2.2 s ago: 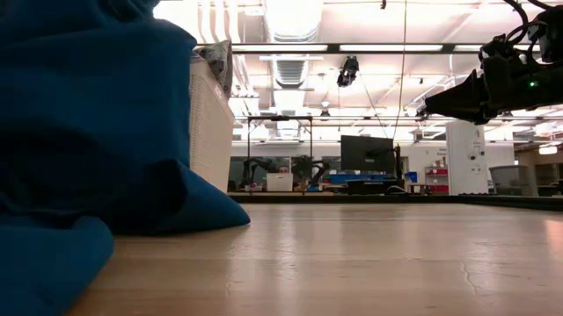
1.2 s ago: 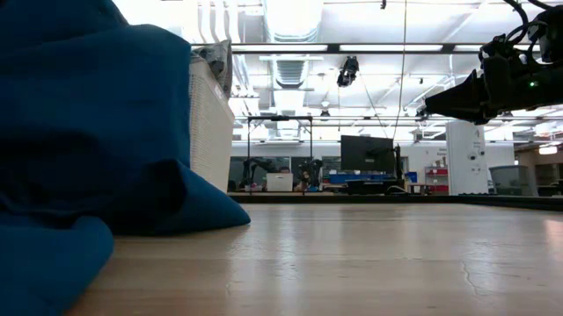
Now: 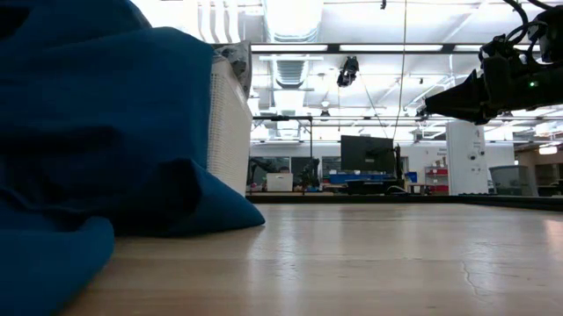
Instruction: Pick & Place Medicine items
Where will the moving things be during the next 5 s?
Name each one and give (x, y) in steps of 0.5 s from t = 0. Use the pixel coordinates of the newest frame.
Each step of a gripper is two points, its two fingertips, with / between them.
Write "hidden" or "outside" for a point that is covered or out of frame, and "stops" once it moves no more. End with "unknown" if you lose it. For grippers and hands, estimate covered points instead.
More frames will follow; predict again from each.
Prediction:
robot's left gripper: (109, 56)/(111, 53) (110, 55)/(112, 52) (108, 56)/(110, 54) (115, 48)/(117, 45) (120, 25)/(129, 3) (119, 21)/outside outside outside outside (161, 13)/outside outside

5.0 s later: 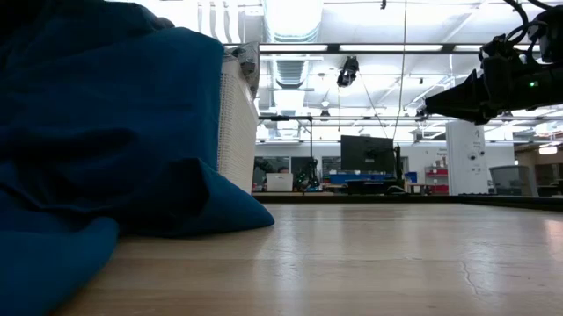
blue drawstring garment: (106, 147) (106, 147) (106, 147) (106, 147) (106, 147) (106, 147) (106, 147) (106, 147) (107, 141) (109, 131) (110, 129)
robot's left gripper: outside outside outside outside outside outside outside outside outside outside (48, 15)/(48, 15)

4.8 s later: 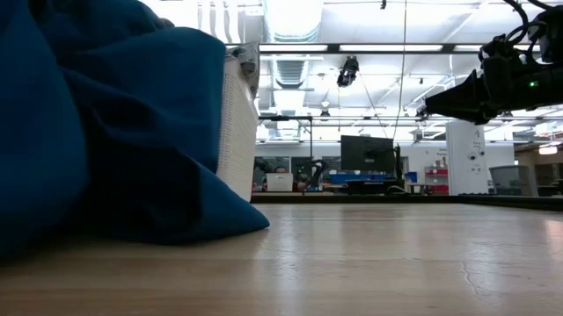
blue drawstring garment: (110, 130) (110, 127) (88, 88) (108, 121) (113, 126) (115, 128) stops
robot's left gripper: (37, 21)/(37, 21) outside outside outside outside (188, 2)/(188, 2) (194, 61)/(194, 61) (179, 94)/(179, 94) (180, 87)/(194, 85) (182, 72)/(203, 65) (189, 41)/(207, 30)

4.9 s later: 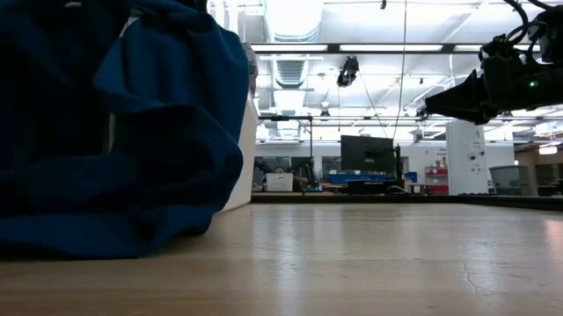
robot's left gripper: (187, 46)/(207, 36) outside outside outside (111, 7)/outside (22, 40)/(38, 11) outside/(20, 64) (36, 85)/(65, 82) (79, 55)/(90, 50) (114, 8)/(114, 7) outside

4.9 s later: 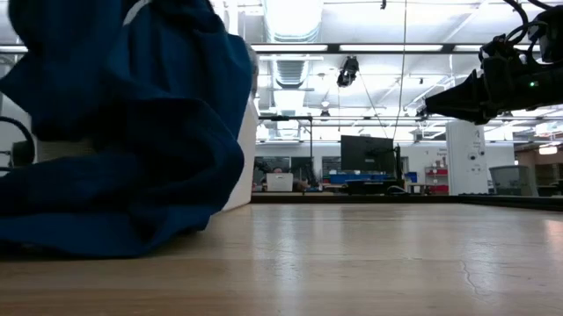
blue drawstring garment: (123, 130) (120, 133) (116, 137) (113, 140) (110, 143) stops
grey patterned cloth: (241, 67) (240, 69) (240, 71) (239, 73) (238, 75) (234, 76) stops
robot's left gripper: outside outside (161, 3)/(162, 3) (177, 77)/(178, 76) (181, 108)/(182, 107) (174, 134)/(175, 134) (172, 147)/(173, 147) (182, 137)/(183, 137) (196, 106)/(210, 99) (205, 67)/(223, 52) (208, 20)/(221, 2)

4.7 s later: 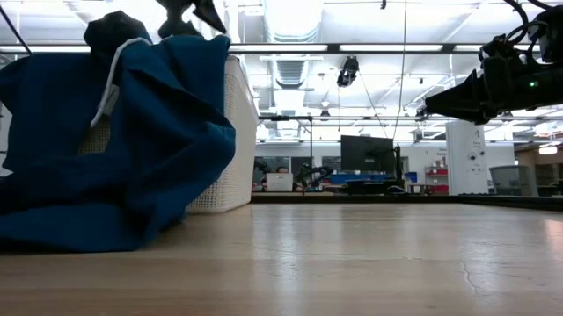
blue drawstring garment: (108, 145) (108, 145) (108, 145) (108, 145) (109, 145) (110, 146) (111, 145) (112, 144) (114, 121) (117, 93) (119, 70)
robot's left gripper: (207, 47)/(222, 33) (201, 6)/outside (155, 3)/outside (118, 76)/(139, 35) (99, 145)/(135, 118) (138, 147)/(168, 124) (153, 142)/(177, 122) (173, 126)/(177, 122) (198, 88)/(198, 88) outside outside

